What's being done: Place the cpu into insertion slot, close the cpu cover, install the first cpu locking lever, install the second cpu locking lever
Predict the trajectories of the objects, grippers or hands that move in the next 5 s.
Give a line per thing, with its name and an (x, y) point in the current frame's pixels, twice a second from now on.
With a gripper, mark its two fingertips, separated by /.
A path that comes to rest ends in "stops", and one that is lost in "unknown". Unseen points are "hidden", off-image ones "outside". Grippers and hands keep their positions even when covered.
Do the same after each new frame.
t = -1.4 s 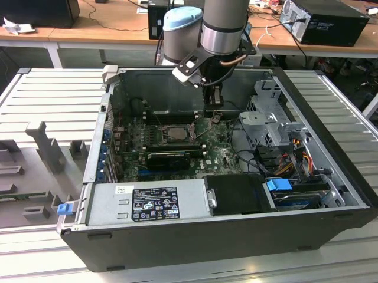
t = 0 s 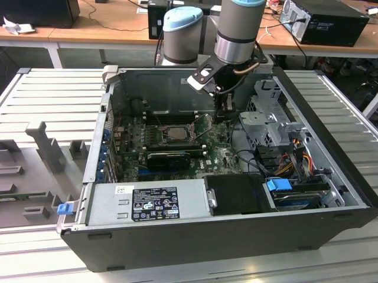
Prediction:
metal cpu cover frame: (201, 127) (200, 126) (198, 125) (195, 125) (191, 125) (185, 127) (179, 132) stops
gripper: (218, 123)/(218, 123) (214, 124)/(214, 124) (211, 124)/(211, 124) (205, 124)/(205, 124) (195, 125)/(195, 125) (187, 127)/(187, 127) (182, 130)/(182, 130) (180, 130)/(180, 130) stops

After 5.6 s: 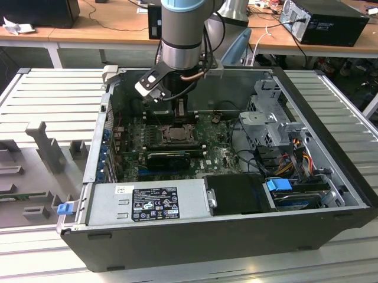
gripper: (178, 128)/(178, 128) (178, 127)/(178, 127) (178, 123)/(178, 123) (178, 120)/(178, 120) stops

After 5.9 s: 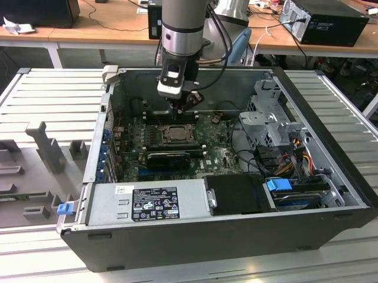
gripper: (177, 120)/(177, 120) (177, 121)/(177, 120) (177, 121)/(177, 121) (177, 121)/(177, 121) (177, 121)/(177, 121) (177, 121)/(177, 121) (177, 121)/(177, 121) (173, 121)/(173, 121) (163, 121)/(162, 121) (153, 121)/(153, 121) (149, 120)/(149, 120)

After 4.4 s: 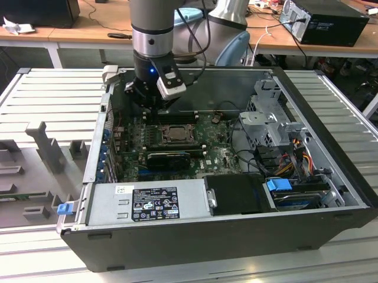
metal cpu locking lever: (157, 118) (157, 118) (157, 118) (157, 118) (157, 118) (159, 117) (165, 117) (173, 119) stops
gripper: (154, 121)/(154, 121) (150, 121)/(149, 121) (147, 118)/(147, 118) (146, 115)/(146, 115) (147, 113)/(147, 113) (154, 113)/(153, 113) (160, 114)/(160, 114) (165, 114)/(164, 114) (169, 115)/(169, 115) (173, 115)/(172, 115) (174, 113)/(174, 113)

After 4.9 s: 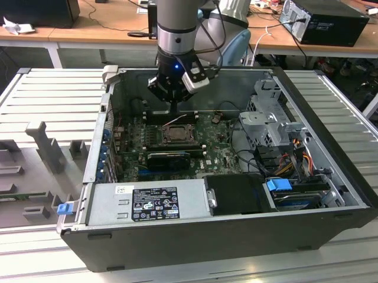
gripper: (173, 114)/(173, 114) (175, 114)/(174, 115) (176, 117)/(176, 117) (178, 117)/(177, 117) (179, 118)/(178, 118) (180, 119)/(180, 119) (180, 120)/(180, 120) (181, 122)/(181, 122) stops

